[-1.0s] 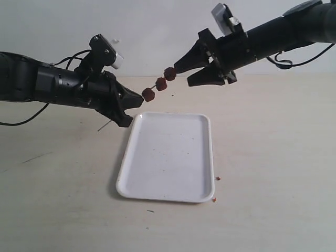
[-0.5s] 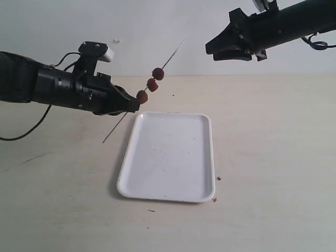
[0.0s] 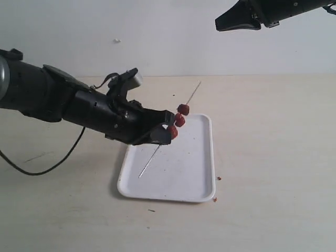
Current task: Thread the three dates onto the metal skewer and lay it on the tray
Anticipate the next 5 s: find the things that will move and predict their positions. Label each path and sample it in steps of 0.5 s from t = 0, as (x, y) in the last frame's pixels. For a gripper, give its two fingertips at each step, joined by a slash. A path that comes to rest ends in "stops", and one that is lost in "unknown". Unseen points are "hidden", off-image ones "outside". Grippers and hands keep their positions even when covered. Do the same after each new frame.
thin metal skewer: (170, 130) (165, 153) (182, 162) stops
dark red date: (172, 132) (165, 153) (180, 161) stops
dark red date: (179, 120) (171, 144) (179, 148) stops
dark red date: (183, 110) (174, 134) (182, 139) stops
robot's left gripper: (166, 140)/(167, 140) (155, 164)/(167, 159) (149, 159)/(169, 154) (89, 108)/(90, 108) outside outside outside outside outside outside outside
robot's right gripper: (216, 25)/(216, 25) (210, 22)/(210, 22) (212, 26)/(212, 26) outside outside outside outside outside outside stops

